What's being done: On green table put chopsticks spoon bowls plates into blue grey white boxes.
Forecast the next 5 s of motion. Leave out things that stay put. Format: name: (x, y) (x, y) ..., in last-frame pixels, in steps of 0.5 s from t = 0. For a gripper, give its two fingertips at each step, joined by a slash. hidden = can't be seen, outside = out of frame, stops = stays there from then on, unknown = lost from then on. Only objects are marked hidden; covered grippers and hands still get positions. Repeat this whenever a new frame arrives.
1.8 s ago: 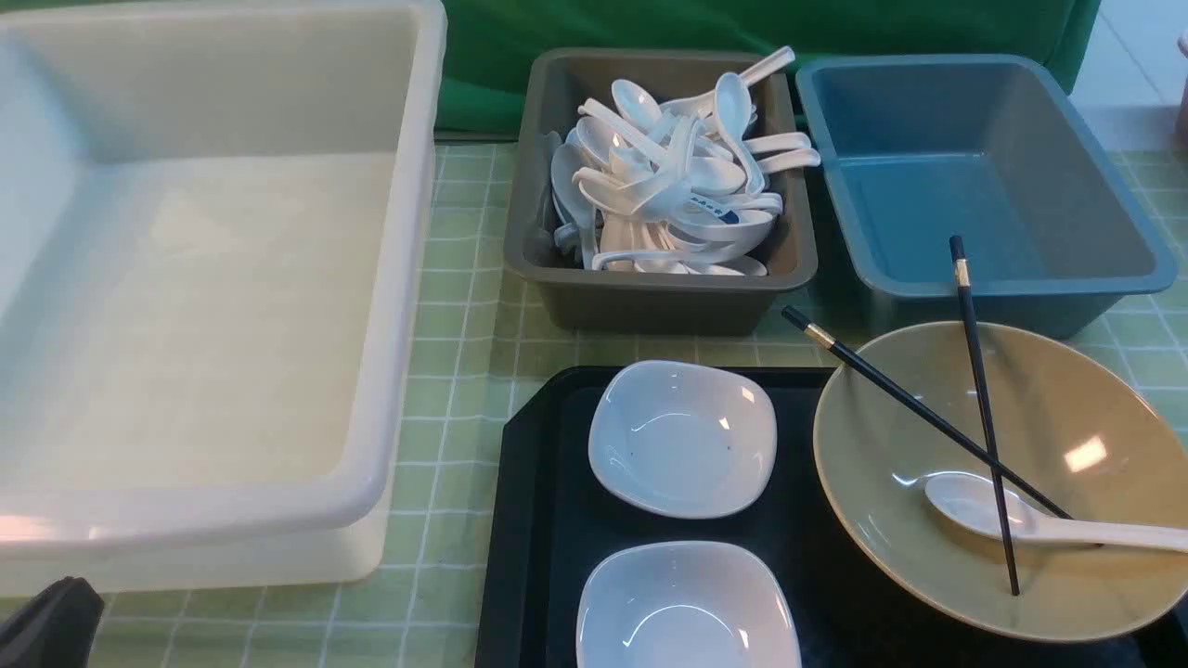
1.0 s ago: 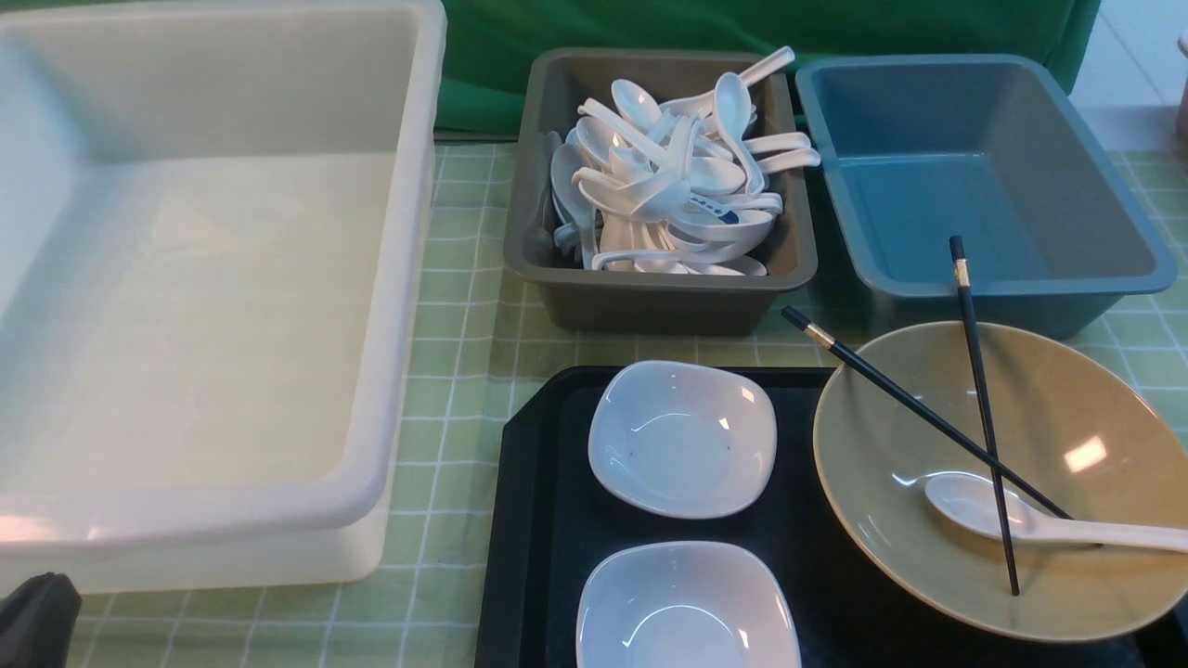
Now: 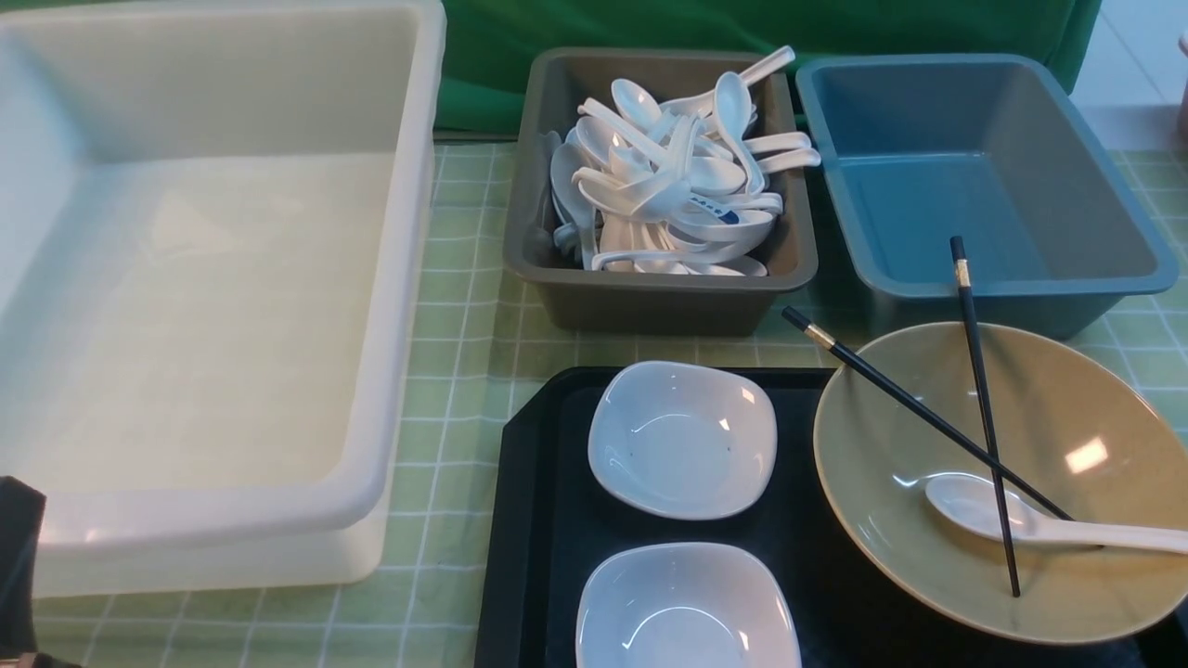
black chopstick with gold band: (934, 417) (934, 417) (934, 417) (934, 417) (928, 419) (923, 420) (919, 421) (922, 420) (941, 412) (955, 393) (921, 328)
black chopstick with gold band: (986, 414) (986, 414) (986, 414) (986, 414) (976, 411) (967, 408) (960, 406) (960, 406) (959, 404) (942, 385) (918, 326)
white soup spoon: (1043, 518) (1043, 518) (1043, 518) (1043, 518) (1043, 526) (1043, 534) (1043, 540) (1043, 540) (1039, 543) (1022, 555) (1018, 553)
robot's left gripper: (15, 496)/(15, 496) outside (97, 365)/(97, 365) (364, 418)/(364, 418) (440, 437)/(440, 437) (438, 428)/(438, 428) (436, 423)/(436, 423) (432, 409)/(432, 409) (435, 419)/(435, 419) (435, 420)/(435, 420) (431, 406)/(431, 406)
robot's right gripper: outside outside outside (1041, 397)/(1086, 384) (931, 408)/(994, 377) (943, 392)/(1010, 373) (944, 355)/(1012, 338) (930, 407)/(1000, 397) (921, 395)/(959, 390) (931, 350)/(937, 349) (986, 54)/(992, 57)

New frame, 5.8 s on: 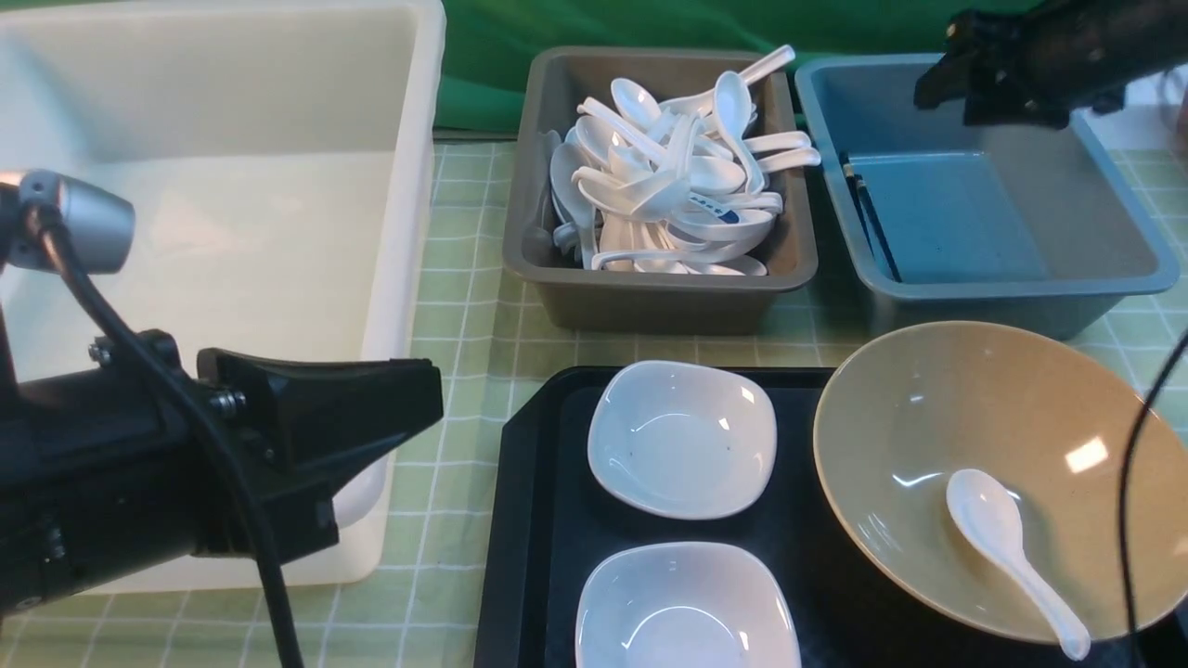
black chopstick with gold band: (880, 232) (898, 224) (902, 223) (902, 223) (902, 223) (902, 223) (902, 223) (902, 223) (902, 223) (902, 223) hidden
white soup spoon: (1012, 551) (1012, 551) (1001, 560) (965, 443) (824, 186) (699, 92) (707, 100) stops
large tan bowl: (1008, 481) (1008, 481) (1008, 481) (1008, 484) (1008, 484) (1008, 484) (1008, 484) (1008, 484) (1001, 497) (919, 370) (555, 256)
robot's left gripper: (425, 388)/(426, 388) (472, 273)/(472, 274) (538, 368)/(538, 368) (538, 367)/(538, 367) (510, 320)/(510, 320) (516, 343)/(516, 343) (583, 415)/(583, 415) (770, 414)/(815, 422) (830, 436)/(860, 441) (791, 329)/(793, 329) (208, 121)/(210, 119)
robot's right gripper: (943, 72)/(986, 94) (921, 345)/(986, 338) (948, 554)/(1012, 543) (953, 528)/(975, 524) (737, 101)/(744, 100) (663, 75)/(701, 74) outside outside outside outside (851, 189)/(856, 184)

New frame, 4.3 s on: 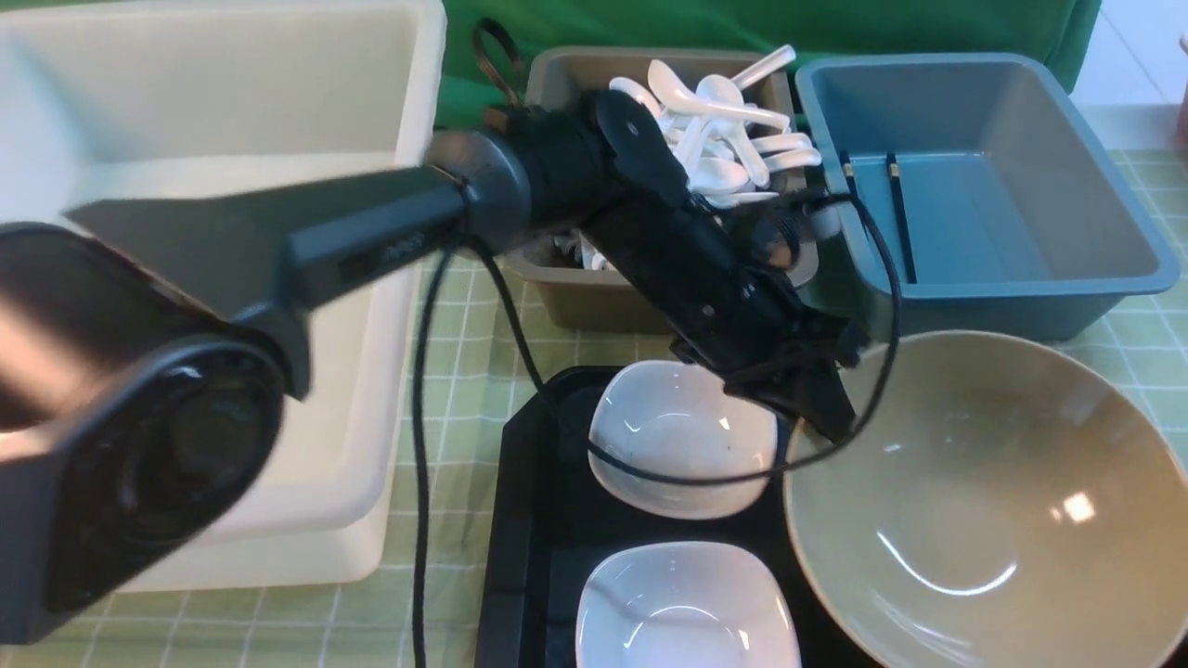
large tan bowl: (991, 516) (749, 235) (264, 287) (201, 356) (187, 382) (180, 385) (177, 386) (176, 386) (176, 386) (198, 381) (228, 376)
robot's left gripper: (838, 425)/(841, 426) (522, 99)/(524, 99) outside (47, 370)/(49, 369) (2, 398)/(50, 380) (69, 369)/(143, 330) (57, 341)/(133, 304) (18, 365)/(100, 329) outside/(66, 340) (36, 393)/(114, 358) (86, 398)/(157, 363)
robot's right gripper: outside (1023, 142)/(1027, 138) (656, 254)/(661, 246) (643, 225)/(651, 216) (643, 230)/(652, 219) (642, 218)/(653, 202) (651, 235)/(663, 216) (657, 259)/(670, 236) (661, 277)/(674, 252) stops

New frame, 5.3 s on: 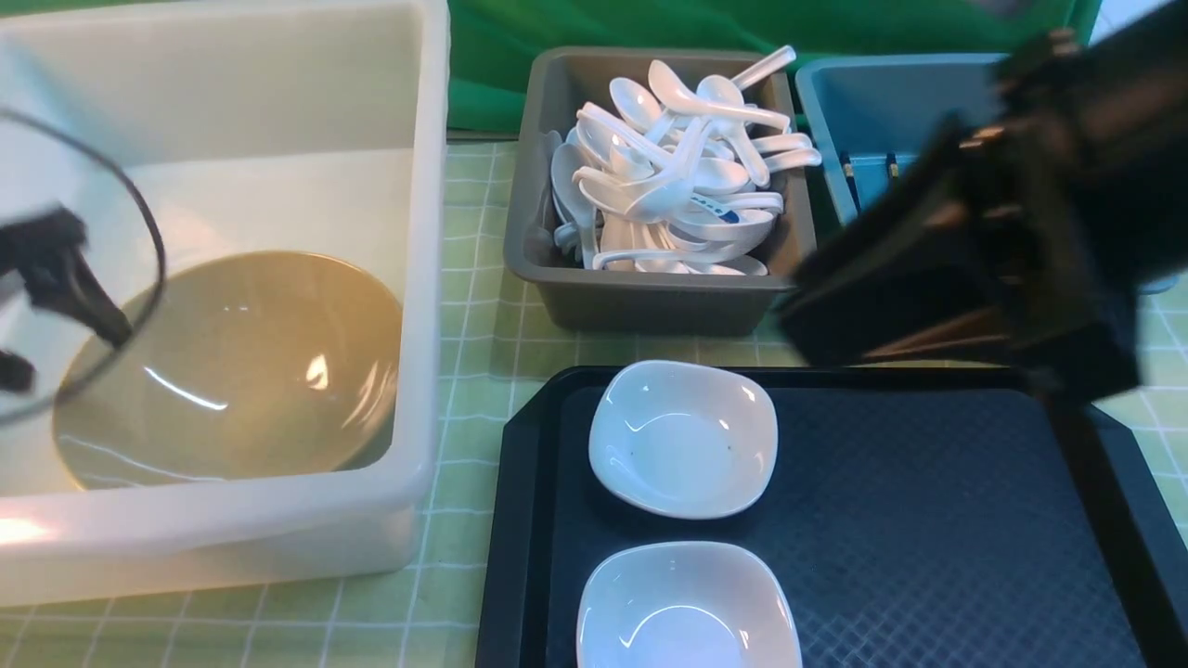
small white square dish: (683, 438) (683, 438) (683, 439) (686, 423) (614, 379) (233, 270) (4, 280) (8, 433) (19, 443) stops
robot's left gripper: (34, 369)/(114, 332) (445, 272)/(518, 264) (580, 394)/(647, 409) (623, 438)/(647, 440) (611, 319)/(613, 319) (121, 217)/(123, 215) outside outside outside (287, 196)/(365, 186) (612, 507)/(642, 575)
robot's right gripper: (775, 257)/(795, 227) (969, 263)/(995, 228) (972, 280)/(998, 246) (985, 290)/(1010, 256) (976, 267)/(1003, 233) (722, 215)/(725, 208) (629, 176)/(631, 172) (629, 177)/(630, 173) (642, 207)/(644, 200) (949, 250)/(955, 235) (1070, 296)/(1076, 275)

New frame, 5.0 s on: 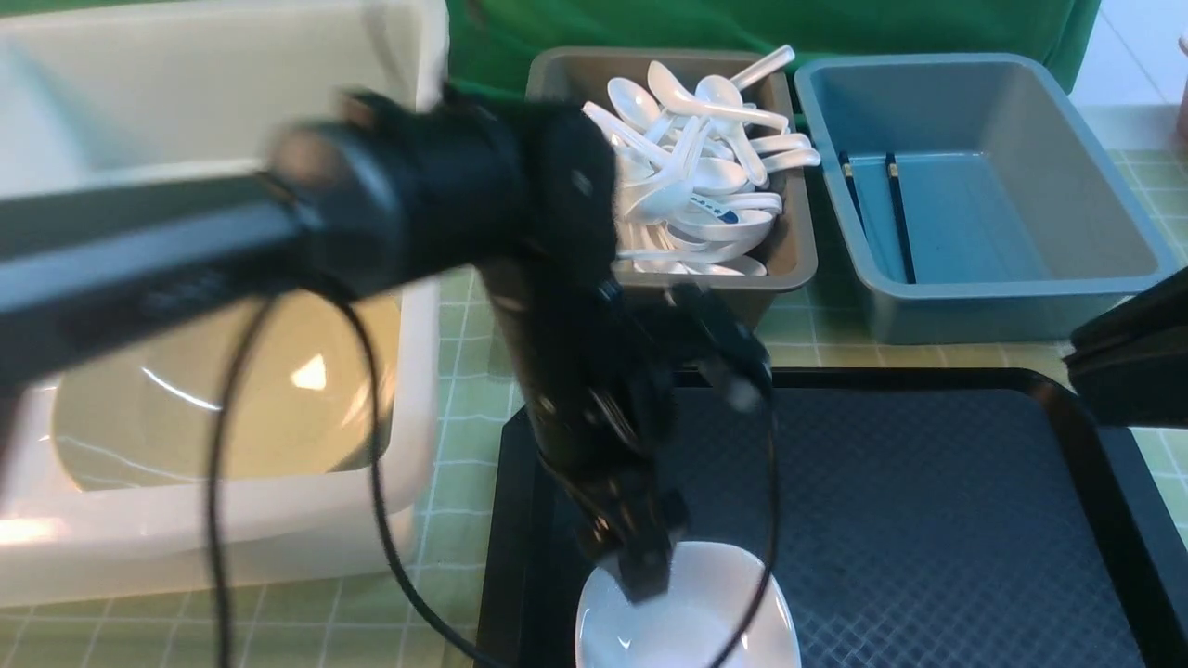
small white square dish: (687, 623) (687, 623) (614, 414) hidden (6, 405) (13, 426) (19, 440) stops
robot's left gripper: (612, 507)/(642, 575) (633, 583)/(648, 624) (556, 370)/(558, 371) outside outside outside outside/(26, 113) (242, 140)/(242, 140) (110, 575)/(110, 575) (76, 547)/(76, 547) (89, 551)/(89, 551)
robot's right gripper: (1070, 296)/(1076, 275) (1090, 297)/(1096, 272) (1042, 240)/(1049, 215) (575, 167)/(581, 143) (480, 207)/(487, 183) (480, 214)/(489, 189) (708, 75)/(726, 67) outside outside outside outside

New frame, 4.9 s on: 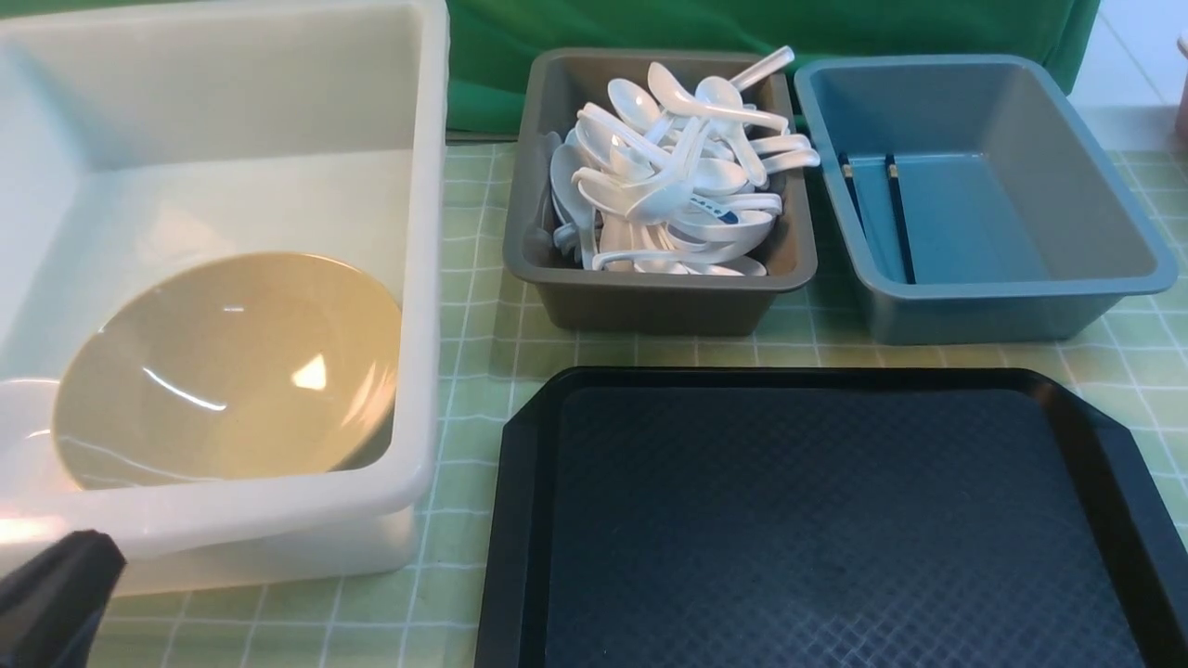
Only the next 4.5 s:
robot's left gripper: (100, 554)/(100, 554) (95, 604)/(95, 604) stops

